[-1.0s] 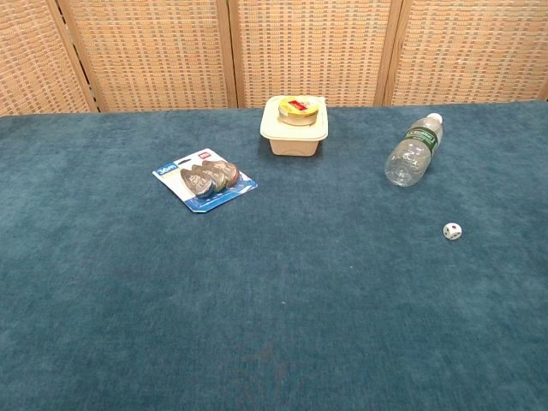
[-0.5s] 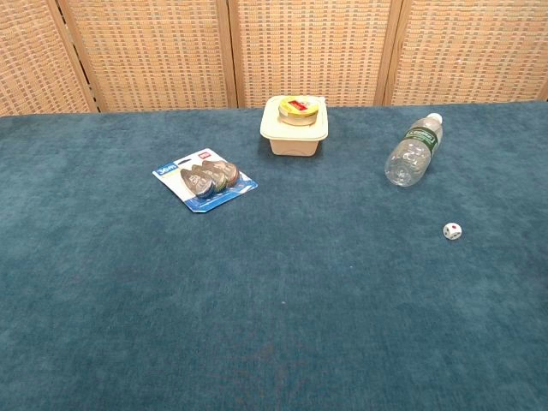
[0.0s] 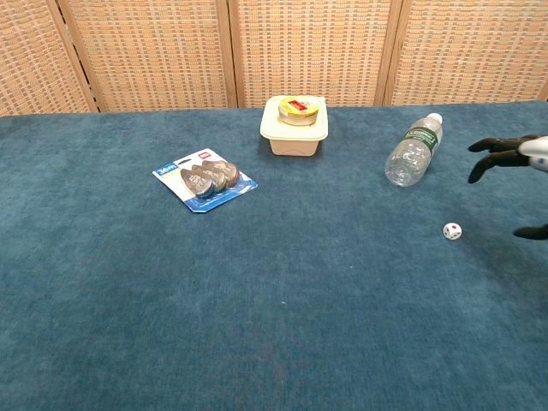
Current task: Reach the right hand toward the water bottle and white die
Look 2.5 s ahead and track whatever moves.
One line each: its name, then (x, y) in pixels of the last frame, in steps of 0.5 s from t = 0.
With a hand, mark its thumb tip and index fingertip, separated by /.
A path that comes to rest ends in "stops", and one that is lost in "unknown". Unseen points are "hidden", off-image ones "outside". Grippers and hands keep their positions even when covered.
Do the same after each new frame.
white die: (452, 231) (452, 231) (452, 231) (454, 234) (445, 223) (403, 158)
right hand: (515, 233)/(471, 180) (472, 228)/(453, 204) (468, 235)/(450, 214) (462, 240)/(451, 224) (452, 230)/(443, 214) (410, 167)/(399, 147)

